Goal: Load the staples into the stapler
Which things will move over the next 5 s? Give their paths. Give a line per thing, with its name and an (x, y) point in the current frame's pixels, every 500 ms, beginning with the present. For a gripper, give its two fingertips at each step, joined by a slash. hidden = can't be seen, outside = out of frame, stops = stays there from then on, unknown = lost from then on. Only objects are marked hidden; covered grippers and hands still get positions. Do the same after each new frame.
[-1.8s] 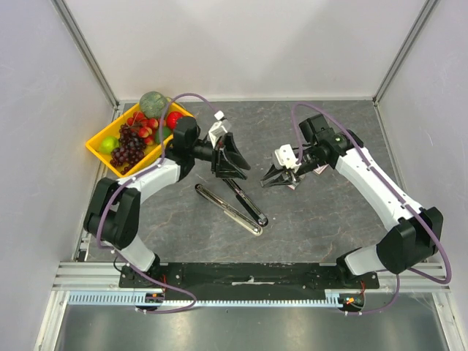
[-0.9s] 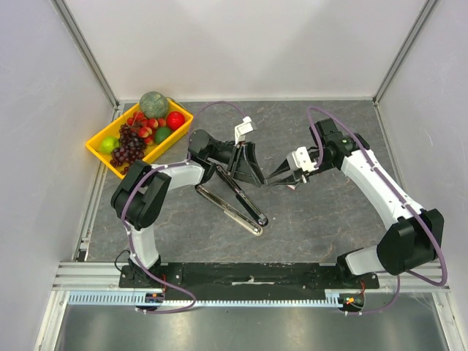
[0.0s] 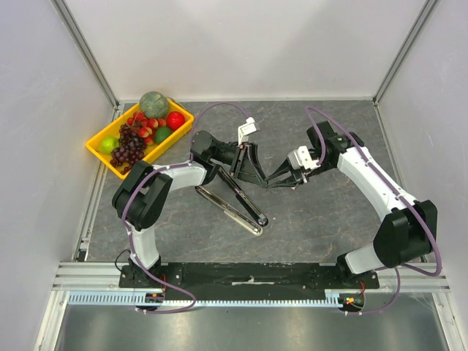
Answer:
small silver staple strip: (267, 184) (267, 183) (268, 182) (269, 182) (270, 183) (272, 184) (277, 186) (278, 191) (273, 199) (267, 207) (263, 213)
robot's left gripper: (268, 183)/(266, 185) (268, 183)/(266, 184) (268, 183)/(267, 183) (270, 181)/(267, 182) (271, 181)/(269, 182) (272, 182)/(271, 183) (267, 177)/(266, 178) (215, 148)/(213, 150) (188, 134)/(198, 139) (173, 146)/(186, 151) (171, 149)/(184, 155)
robot's right gripper: (266, 185)/(264, 180) (267, 184)/(265, 179) (267, 184)/(265, 178) (268, 182)/(266, 177) (268, 182)/(266, 177) (268, 184)/(266, 178) (273, 182)/(271, 175) (273, 194)/(272, 187) (259, 200)/(261, 194) (261, 219)/(263, 214) (258, 217)/(260, 213)

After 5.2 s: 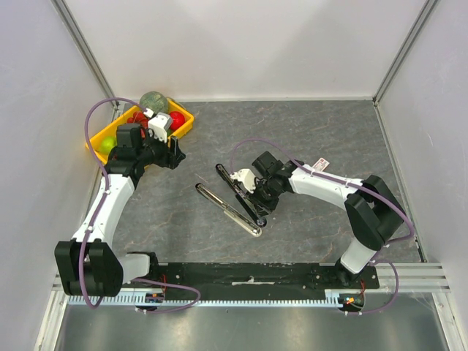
robot's right gripper: (259, 216)/(260, 213) (259, 210)/(259, 208) (258, 204)/(259, 201) (253, 211)/(254, 207) (255, 213)/(256, 209) (255, 213)/(257, 209) (255, 212)/(257, 209) (255, 212)/(256, 209) (255, 213)/(256, 210) (255, 215)/(257, 209) (257, 210)/(259, 203)

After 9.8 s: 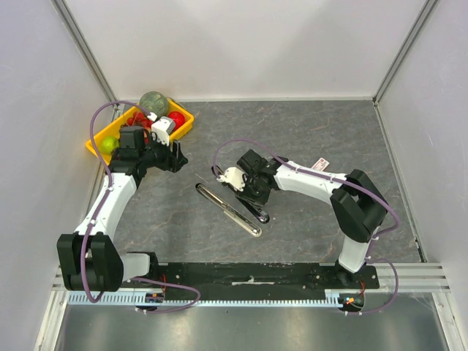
small silver staple strip: (260, 208) (261, 210) (263, 211) (265, 207) (268, 204) (269, 200) (272, 195) (271, 191) stops
robot's left gripper: (174, 154)/(186, 160) (174, 154)/(186, 160) (174, 154)/(186, 160) (174, 154)/(186, 160) (174, 155)/(186, 160) (174, 155)/(187, 160) (207, 155)/(216, 165) (250, 153)/(254, 167) (258, 172)/(260, 186) (261, 187)/(259, 201) (265, 184)/(264, 196)
robot's right gripper: (255, 206)/(257, 201) (256, 205)/(257, 201) (256, 207)/(257, 203) (265, 196)/(267, 192) (267, 204)/(270, 200) (266, 202)/(267, 200) (268, 198)/(269, 198) (267, 186)/(267, 185) (266, 188)/(266, 188) stops

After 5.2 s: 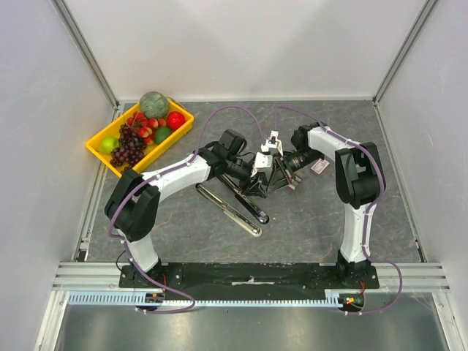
small silver staple strip: (268, 192) (269, 192) (270, 192) (271, 192) (272, 193) (274, 194) (273, 197) (265, 199) stops
robot's left gripper: (268, 185)/(267, 196) (269, 185)/(267, 197) (269, 187)/(267, 196) (270, 188)/(269, 197) (271, 190)/(270, 197) (271, 193)/(271, 193) (272, 199)/(272, 199) (260, 186)/(261, 195) (204, 156)/(211, 166) (196, 159)/(203, 168) (195, 160)/(203, 169)
robot's right gripper: (266, 191)/(266, 190) (267, 190)/(267, 190) (268, 190)/(268, 190) (269, 191)/(269, 191) (270, 191)/(270, 190) (271, 191)/(271, 191) (270, 190)/(270, 189) (274, 191)/(274, 190) (262, 195)/(264, 193) (263, 196)/(265, 193) (263, 200)/(265, 198)

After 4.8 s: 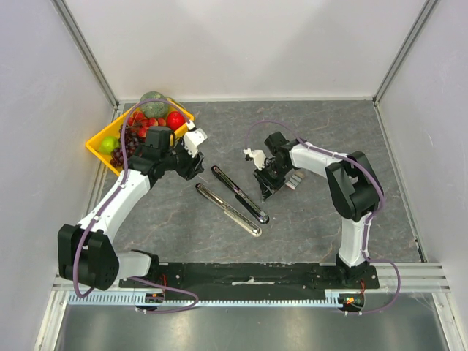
small silver staple strip: (263, 200) (263, 200) (269, 194) (270, 194) (270, 197) (268, 203) (270, 204) (273, 202) (271, 194) hidden hidden
robot's left gripper: (196, 160)/(203, 169) (195, 161)/(203, 170) (217, 161)/(221, 173) (257, 172)/(258, 185) (239, 167)/(242, 181) (209, 162)/(215, 174) (208, 167)/(214, 179) (212, 166)/(217, 178) (247, 175)/(248, 189) (265, 177)/(266, 191) (275, 172)/(276, 186)
robot's right gripper: (263, 199)/(266, 197) (265, 198)/(265, 198) (268, 192)/(268, 192) (264, 197)/(264, 197) (276, 199)/(277, 196) (268, 209)/(269, 201) (266, 206)/(267, 199) (270, 205)/(271, 203) (270, 187)/(270, 186) (274, 185)/(274, 185) (276, 179)/(276, 179)

